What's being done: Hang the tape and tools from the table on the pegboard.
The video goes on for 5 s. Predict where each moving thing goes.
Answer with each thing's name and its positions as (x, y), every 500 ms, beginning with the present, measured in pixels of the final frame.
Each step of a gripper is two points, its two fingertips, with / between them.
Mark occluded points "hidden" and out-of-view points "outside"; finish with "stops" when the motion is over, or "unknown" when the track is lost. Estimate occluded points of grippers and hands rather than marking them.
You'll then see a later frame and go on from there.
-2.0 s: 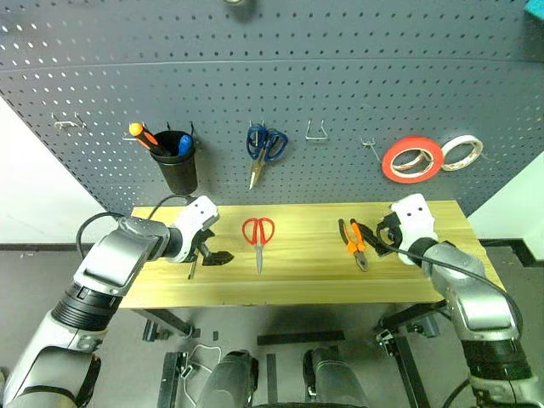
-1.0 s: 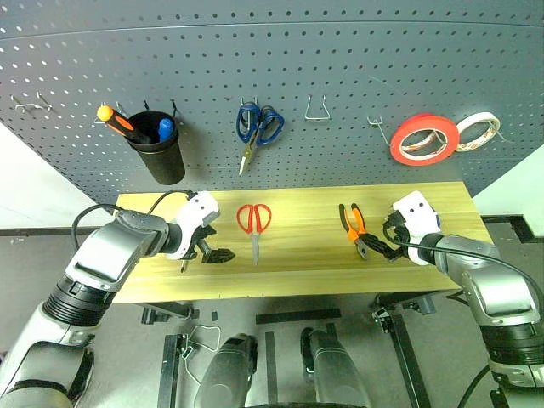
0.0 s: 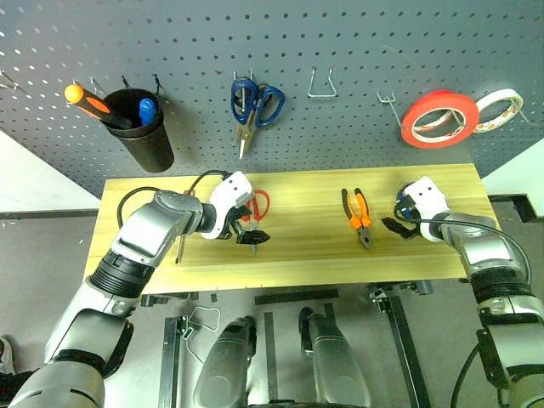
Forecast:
blue tape roll: (416, 200) (414, 197) (416, 194) (416, 191) (422, 192) (417, 191) (415, 191) (434, 201) (459, 168) (473, 124) (451, 106)
orange and black pliers: (359, 218) (356, 217) (357, 213) (357, 210) (364, 209) (365, 209) (366, 208) (376, 209) (373, 209) stops
red scissors: (253, 216) (251, 215) (250, 211) (247, 208) (252, 205) (252, 205) (252, 203) (260, 200) stops
red-handled screwdriver: (184, 224) (181, 224) (179, 221) (176, 218) (180, 212) (181, 212) (180, 211) (187, 204) (186, 206) (185, 209) (184, 210)
left gripper: (271, 237)/(252, 212) (266, 251)/(247, 225) (264, 256)/(246, 230) (260, 263)/(241, 237) (258, 269)/(238, 242) (258, 267)/(236, 241) (254, 263)/(234, 236) (260, 257)/(240, 230) (266, 245)/(247, 216) (273, 235)/(254, 203) (279, 219)/(259, 185)
right gripper: (382, 219)/(402, 201) (400, 216)/(418, 196) (401, 216)/(418, 194) (398, 214)/(415, 191) (385, 209)/(411, 189) (392, 204)/(410, 190) (399, 201)/(411, 192) (416, 218)/(428, 212) (430, 187)/(448, 179) (435, 146)/(458, 137) (412, 125)/(434, 118)

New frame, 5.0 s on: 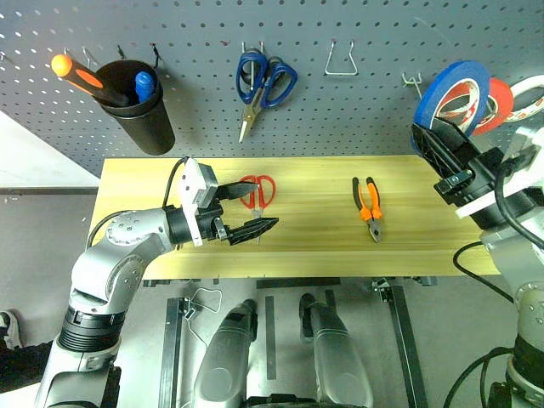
blue tape roll: (451, 106) (437, 105) (411, 108) (402, 103) (401, 98) (405, 99) (391, 96) stops
orange and black pliers: (369, 209) (369, 209) (368, 209) (368, 209) (367, 208) (369, 208) (360, 206) stops
red scissors: (258, 203) (257, 203) (257, 203) (256, 203) (256, 203) (257, 203) (250, 203) (248, 204) stops
left gripper: (279, 219)/(259, 185) (286, 206)/(265, 171) (289, 204)/(268, 167) (290, 201)/(267, 164) (289, 199)/(266, 162) (277, 215)/(255, 177) (261, 215)/(237, 188) (262, 221)/(239, 195) (263, 224)/(240, 199) stops
right gripper: (412, 125)/(434, 118) (401, 120)/(422, 115) (378, 123)/(396, 118) (363, 118)/(388, 111) (353, 117)/(388, 107) (347, 165)/(384, 150) (330, 163)/(366, 147) (333, 178)/(358, 158) (347, 184)/(363, 161) (349, 191)/(366, 166) (347, 192)/(364, 165)

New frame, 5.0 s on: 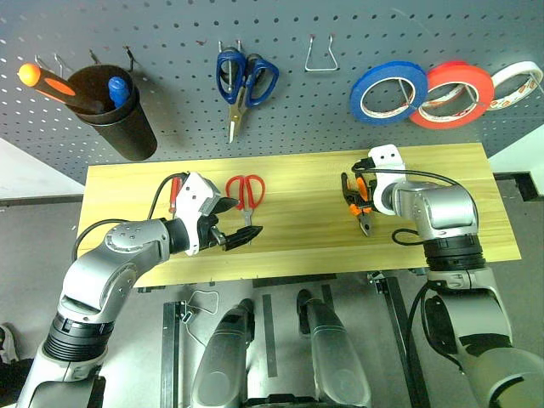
blue tape roll: (388, 94) (390, 92) (390, 92) (390, 92) (394, 91) (394, 91) (384, 99) (378, 106) (371, 112) stops
orange and black pliers: (359, 204) (359, 204) (358, 203) (360, 201) (362, 206) (351, 197) (344, 158) (339, 85) (336, 17) (311, 14) (308, 17)
left gripper: (264, 227)/(240, 201) (265, 227)/(241, 202) (265, 230)/(241, 203) (265, 232)/(241, 205) (264, 226)/(241, 200) (265, 218)/(241, 190) (275, 201)/(252, 169) (267, 180)/(240, 150) (257, 162)/(226, 136) (262, 165)/(231, 138) (264, 167)/(233, 138)
right gripper: (347, 192)/(364, 165) (346, 195)/(363, 168) (340, 201)/(358, 175) (345, 197)/(362, 176) (347, 201)/(364, 179) (335, 197)/(357, 173) (325, 168)/(356, 142) (319, 85)/(353, 68) (314, 0)/(350, 0) (286, 0)/(324, 0) (285, 0)/(323, 0)

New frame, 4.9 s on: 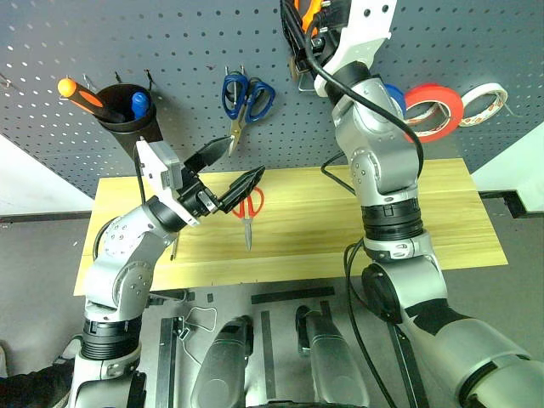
blue tape roll: (371, 112) (371, 112) (368, 111) (368, 111) (367, 111) (372, 113) (370, 112) (373, 112) (381, 116) (386, 117) (387, 117)
orange and black pliers: (305, 15) (319, 23) (317, 31) (315, 43) (315, 59) (325, 65) (317, 63) (320, 65) (331, 68) (336, 69) (337, 68)
red-handled screwdriver: (178, 223) (178, 221) (178, 222) (178, 222) (178, 222) (178, 223) (178, 223) (179, 222) (187, 219) stops
left gripper: (264, 167)/(233, 137) (264, 168)/(232, 140) (264, 169)/(232, 140) (265, 173)/(233, 144) (264, 174)/(232, 146) (264, 176)/(232, 147) (265, 176)/(232, 146) (243, 187)/(210, 158) (236, 210)/(202, 204) (264, 219)/(221, 224) (266, 217)/(225, 221)
right gripper: (282, 0)/(320, 0) (297, 2)/(333, 0) (296, 14)/(333, 12) (294, 27)/(331, 23) (287, 32)/(337, 21) (302, 68)/(351, 50) (320, 101)/(366, 83) (309, 178)/(341, 144) (304, 207)/(332, 174) (299, 207)/(327, 176) (298, 206)/(326, 176)

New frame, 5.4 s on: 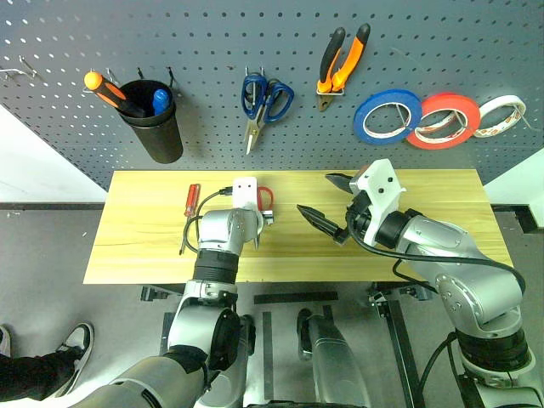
red scissors: (257, 212) (257, 212) (257, 212) (256, 213) (258, 215) (273, 207) (291, 193) (292, 181) (260, 142) (259, 131) (261, 124)
left gripper: (269, 215)/(228, 218) (269, 217)/(229, 219) (269, 217)/(231, 219) (262, 220)/(243, 221) (260, 223)/(251, 223) (272, 217)/(263, 216) (285, 206)/(275, 202) (284, 193)/(275, 188) (253, 156)/(241, 150) (252, 145)/(238, 139) (253, 138)/(239, 131)
right gripper: (297, 206)/(325, 176) (297, 206)/(325, 177) (302, 227)/(328, 196) (303, 231)/(329, 200) (304, 230)/(330, 198) (305, 227)/(331, 195) (305, 221)/(331, 187) (322, 216)/(350, 182) (337, 211)/(366, 174) (342, 203)/(371, 164) (340, 203)/(370, 163)

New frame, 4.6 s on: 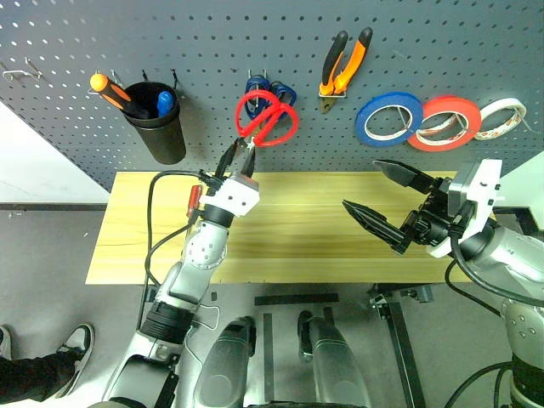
blue tape roll: (388, 120) (386, 120) (385, 120) (384, 120) (382, 121) (382, 121) (381, 120) (373, 118) (371, 117) stops
orange and black pliers: (341, 71) (338, 71) (337, 71) (336, 71) (334, 73) (334, 73) (332, 73) (324, 72) (321, 71) (316, 69) (317, 67)
red scissors: (261, 131) (261, 122) (263, 116) (264, 117) (259, 116) (261, 117) (261, 117) (254, 116) (248, 116) (243, 115) (244, 114)
left gripper: (253, 145)/(240, 138) (253, 136)/(239, 129) (255, 130)/(241, 122) (257, 130)/(243, 122) (258, 133)/(240, 125) (238, 169)/(203, 165) (214, 198)/(171, 198) (203, 211)/(161, 211) (208, 217)/(165, 215) (208, 218)/(167, 216) (205, 217)/(186, 216)
right gripper: (343, 201)/(372, 161) (340, 203)/(369, 164) (339, 203)/(369, 165) (338, 202)/(368, 164) (336, 206)/(366, 167) (331, 212)/(359, 172) (305, 237)/(327, 200) (283, 239)/(307, 208) (281, 240)/(304, 209) (286, 244)/(309, 212) (287, 243)/(310, 212)

